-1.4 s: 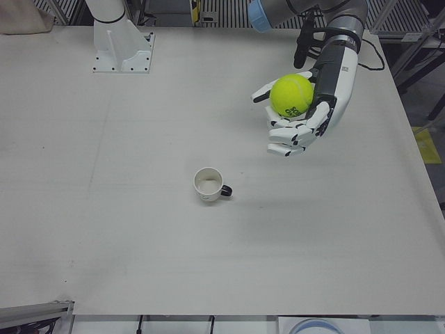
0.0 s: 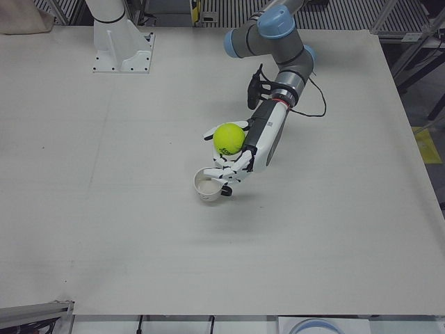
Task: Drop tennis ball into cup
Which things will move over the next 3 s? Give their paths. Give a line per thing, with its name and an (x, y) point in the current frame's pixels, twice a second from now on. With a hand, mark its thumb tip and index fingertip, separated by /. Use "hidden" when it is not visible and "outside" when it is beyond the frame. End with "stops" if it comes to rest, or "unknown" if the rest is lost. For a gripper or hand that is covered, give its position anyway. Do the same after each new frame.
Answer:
yellow tennis ball: (229, 139) (213, 150) (199, 161) (194, 168) (195, 169) (200, 176) (206, 186)
robot hand: (204, 137)/(214, 148) (193, 148)/(200, 163) (183, 159)/(188, 176) (179, 165)/(185, 179) (180, 158)/(183, 178) (185, 148)/(185, 181) (191, 137)/(188, 187)

